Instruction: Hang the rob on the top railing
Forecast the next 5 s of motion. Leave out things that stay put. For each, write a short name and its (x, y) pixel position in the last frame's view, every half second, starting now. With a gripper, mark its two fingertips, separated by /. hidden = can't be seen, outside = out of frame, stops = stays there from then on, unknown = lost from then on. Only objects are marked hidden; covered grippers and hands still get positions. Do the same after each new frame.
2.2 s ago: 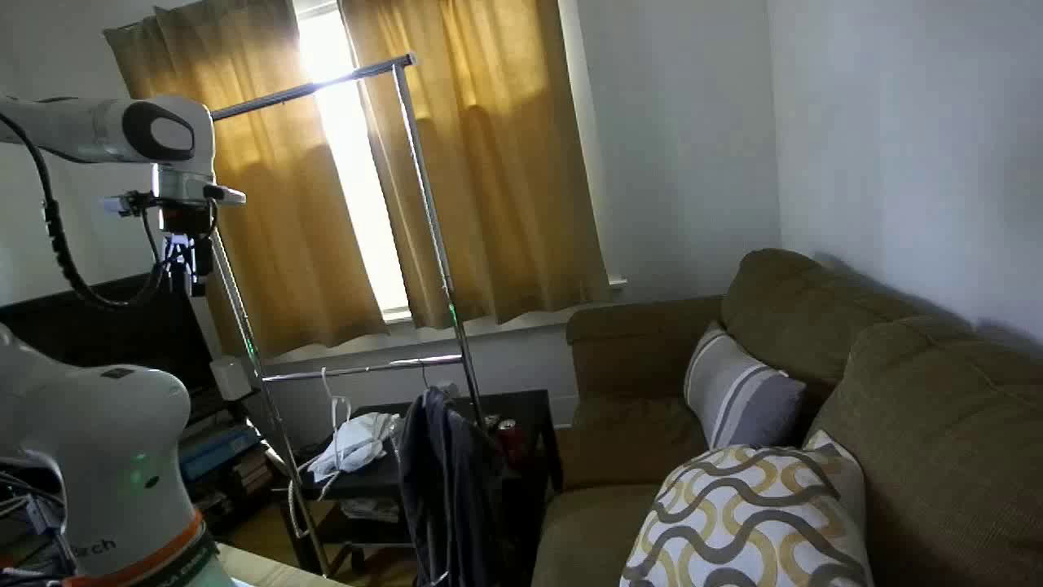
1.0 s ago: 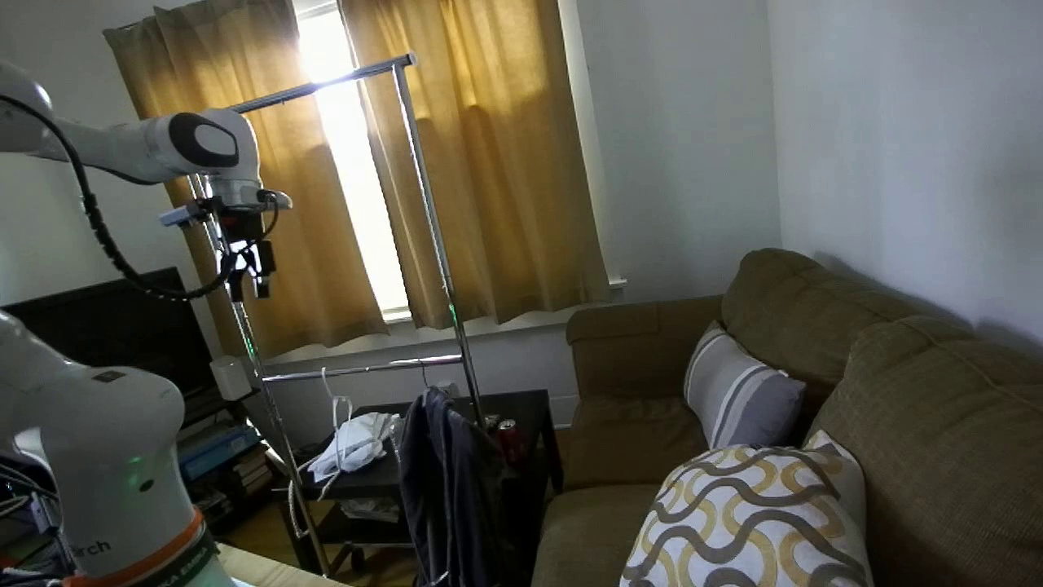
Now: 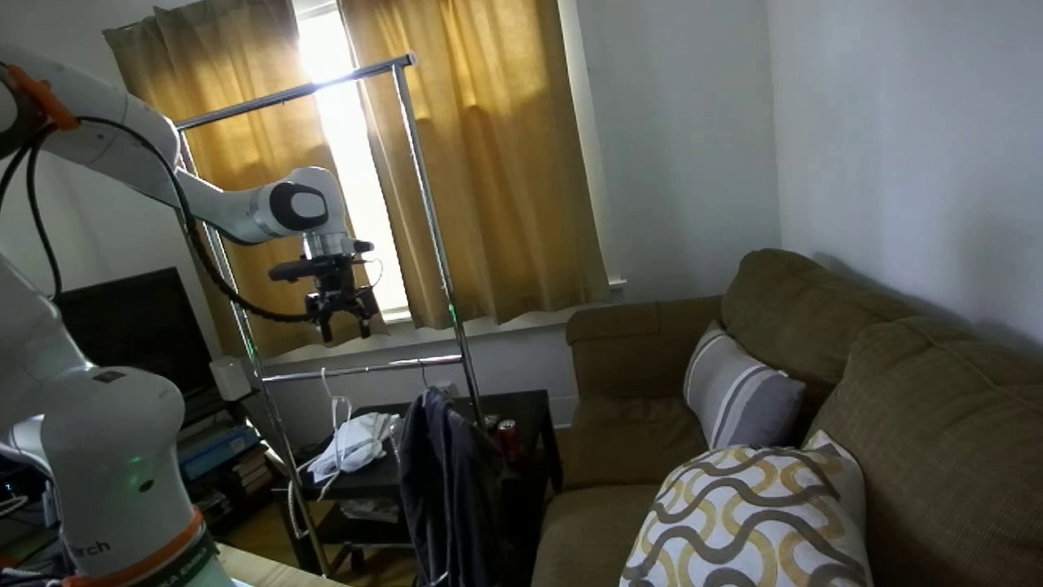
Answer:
gripper: (367, 337)/(332, 342) (385, 342)/(351, 345) (420, 371)/(385, 372) (434, 381)/(400, 383) (439, 384)/(406, 385) (447, 383)/(415, 386) (447, 387)/(415, 390) (447, 386)/(415, 389) (449, 384)/(418, 388) (453, 398)/(422, 402) (444, 402)/(427, 404)

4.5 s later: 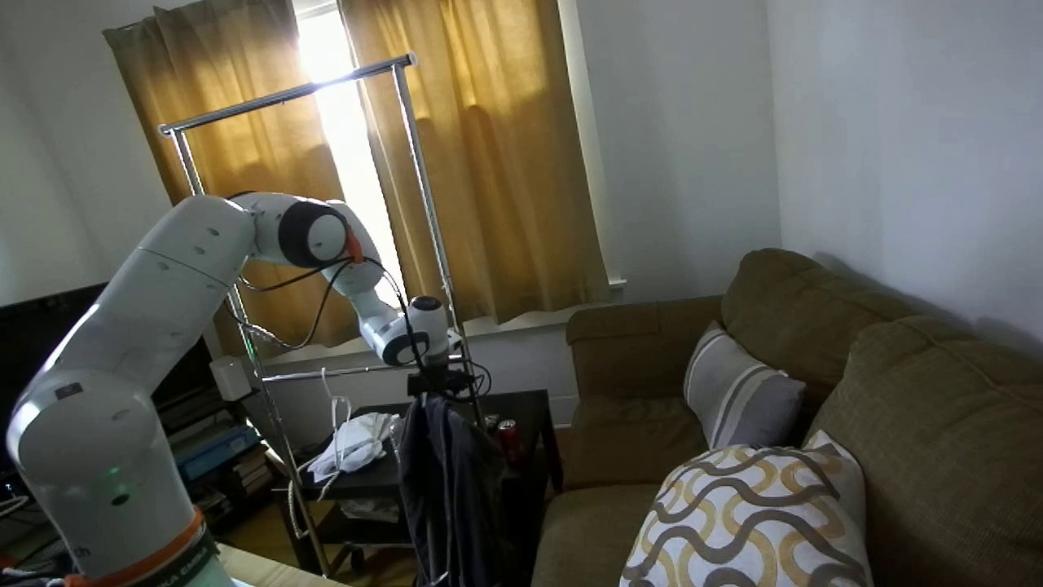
dark grey robe on hanger: (453, 499) (453, 499) (447, 500) (440, 500) (435, 498) (426, 496) (410, 493) (396, 488) (390, 479) (388, 470) (389, 470)
gripper: (454, 398)/(423, 403) (443, 402)/(427, 404) (429, 400)/(424, 400) (424, 398)/(419, 398) (417, 387)/(412, 388) (407, 376)/(402, 377) (400, 377)/(395, 377) (390, 378)/(385, 378) (381, 360)/(376, 360) (377, 346)/(372, 345) (377, 347)/(372, 347)

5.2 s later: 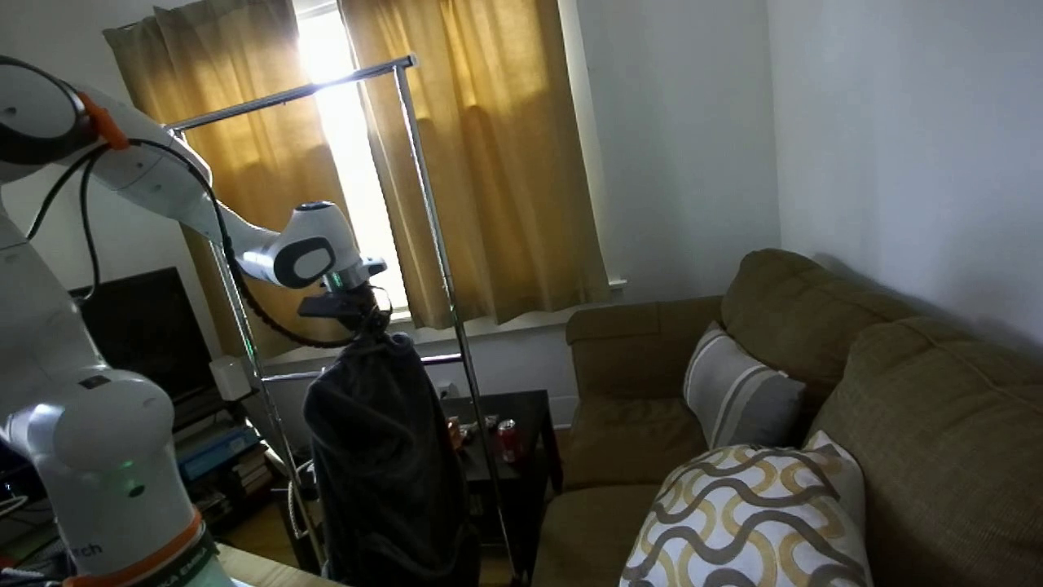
dark grey robe on hanger: (389, 470) (386, 455) (381, 439) (370, 420) (365, 411) (360, 382) (351, 338) (349, 315) (356, 306) (364, 297) (367, 296)
gripper: (379, 345)/(374, 345) (368, 321)/(363, 322) (349, 277)/(344, 278) (331, 233)/(326, 235) (334, 243)/(329, 245) (323, 189)/(318, 192) (309, 134)/(304, 137) (310, 111)/(306, 114) (308, 92)/(304, 95) (322, 100)/(318, 103) (328, 107)/(324, 109)

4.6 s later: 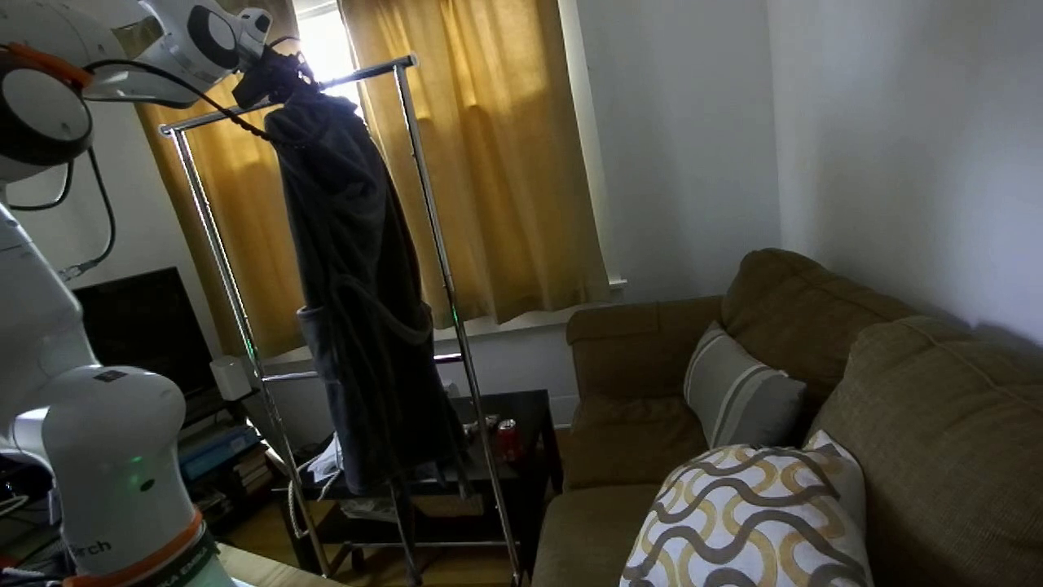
gripper: (324, 102)/(319, 105) (330, 107)/(326, 110) (336, 113)/(332, 116) (341, 117)/(336, 120) (347, 122)/(343, 124) (349, 120)/(342, 123) (346, 93)/(324, 105) (352, 96)/(327, 110) (341, 96)/(316, 106) (326, 86)/(300, 96) (313, 86)/(286, 98)

